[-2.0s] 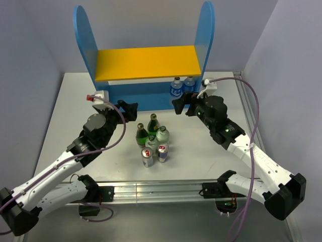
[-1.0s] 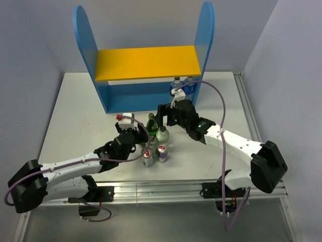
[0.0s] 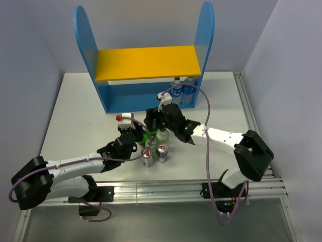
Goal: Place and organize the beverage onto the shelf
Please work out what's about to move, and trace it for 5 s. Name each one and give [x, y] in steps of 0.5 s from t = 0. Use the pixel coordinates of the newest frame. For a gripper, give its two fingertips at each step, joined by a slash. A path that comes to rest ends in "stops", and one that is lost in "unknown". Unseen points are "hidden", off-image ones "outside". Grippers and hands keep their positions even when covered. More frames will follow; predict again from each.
green glass bottle with yellow label: [152, 126] [152, 125] [155, 123] [163, 70] [174, 58] [181, 54] [184, 52] stops
green glass bottle with red label: [142, 136] [142, 136] [142, 136] [142, 136] [142, 136] [142, 136] [142, 136] [142, 132] [141, 120] [150, 82] [158, 58]
robot's left gripper: [135, 125]/[141, 125] [134, 125]/[141, 125] [134, 125]/[140, 125] [134, 124]/[141, 124] [135, 124]/[141, 124] [135, 124]/[142, 124] [136, 124]/[142, 124] [136, 124]/[142, 123] [135, 112]/[142, 113] [147, 61]/[154, 62] [159, 34]/[166, 36]
robot's right gripper: [144, 120]/[158, 115] [149, 114]/[153, 113] [151, 111]/[156, 109] [162, 53]/[169, 52] [185, 24]/[192, 24] [184, 32]/[190, 32] [179, 32]/[195, 32] [179, 44]/[200, 44] [186, 61]/[206, 62] [189, 78]/[208, 79] [192, 78]/[212, 80]

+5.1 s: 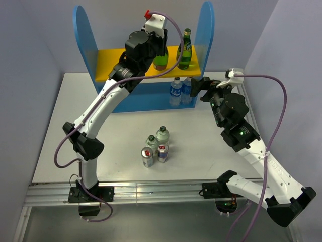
green glass bottle with red label: [160, 53] [164, 54] [168, 54] stops
silver and blue Red Bull can: [147, 157] [147, 157] [147, 157] [147, 157] [147, 157] [147, 157] [147, 157] [146, 155] [143, 152] hidden hidden
robot's left gripper: [160, 35]/[166, 37] [166, 35]/[171, 37] [167, 33]/[184, 41] [163, 32]/[181, 41] [132, 55]/[154, 62] [130, 124]/[148, 130] [137, 156]/[154, 162] [137, 153]/[153, 158] [143, 145]/[152, 147] [144, 145]/[153, 147] [140, 145]/[150, 148]
robot's right gripper: [193, 78]/[213, 80] [195, 79]/[215, 81] [195, 80]/[214, 82] [194, 80]/[214, 82] [192, 82]/[211, 84] [186, 86]/[205, 87] [186, 90]/[204, 91] [187, 97]/[204, 99] [169, 143]/[184, 138] [160, 162]/[175, 155] [155, 156]/[170, 149]

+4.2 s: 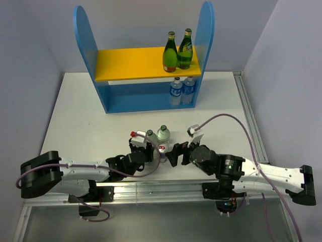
silver and blue Red Bull can: [143, 151] hidden hidden hidden hidden hidden [107, 58] [107, 61] stops
silver and blue Red Bull can: [163, 153] [163, 152] [164, 152] [164, 151] [165, 150] [170, 144] [175, 131] [172, 89] [131, 61] [130, 57] [128, 58]
robot's left gripper: [144, 144]/[154, 147] [141, 145]/[151, 148] [140, 144]/[150, 147] [138, 134]/[149, 137] [115, 81]/[129, 81] [102, 52]/[114, 52] [101, 53]/[113, 52] [99, 58]/[119, 56] [89, 54]/[110, 51] [92, 74]/[113, 71] [94, 77]/[116, 74]
robot's right gripper: [166, 154]/[181, 147] [158, 161]/[173, 154] [156, 154]/[170, 148] [158, 150]/[169, 147] [159, 150]/[169, 146] [163, 148]/[173, 145] [169, 130]/[180, 126] [163, 88]/[177, 84] [124, 58]/[137, 53] [122, 62]/[133, 57] [122, 56]/[133, 52]

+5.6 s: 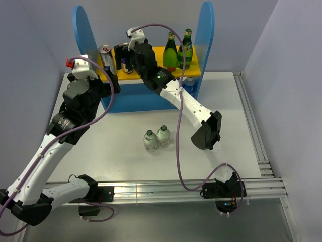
robot's left gripper: [95, 79]/[116, 75] [95, 79]/[116, 76] [113, 94]/[135, 95] [128, 137]/[146, 141] [140, 144]/[155, 148] [143, 140]/[159, 144] [144, 135]/[156, 137] [134, 125]/[146, 126] [121, 106]/[133, 105] [114, 98]/[125, 95] [112, 96]/[126, 92]
robot's right gripper: [115, 57]/[133, 52] [119, 71]/[137, 65] [137, 99]/[156, 92] [178, 111]/[197, 107] [181, 115]/[201, 112] [182, 116]/[202, 113] stops

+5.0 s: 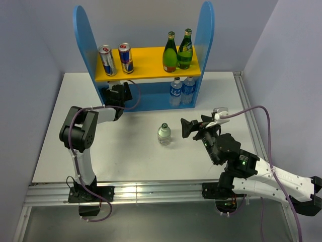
robot's left gripper: [112, 96]/[126, 92] [114, 103]/[129, 100] [129, 114]/[145, 115] [138, 132]/[153, 138] [153, 137]/[166, 145] [164, 130]/[174, 136] [162, 125]/[173, 130] [140, 112]/[152, 114] [131, 106]/[143, 107] [128, 96]/[140, 96] [125, 95]/[136, 95]

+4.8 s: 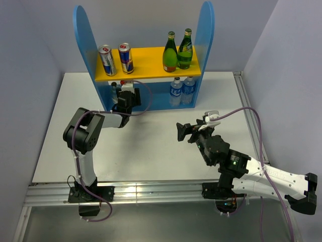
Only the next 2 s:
robot's left gripper: [126, 95]/[137, 95] [122, 95]/[136, 94] [120, 98]/[136, 97] [125, 112]/[142, 110] [115, 108]/[134, 105]
robot's right gripper: [178, 123]/[196, 119] [178, 123]/[196, 119] [179, 122]/[197, 119] [179, 123]/[197, 121] [171, 108]/[191, 106]

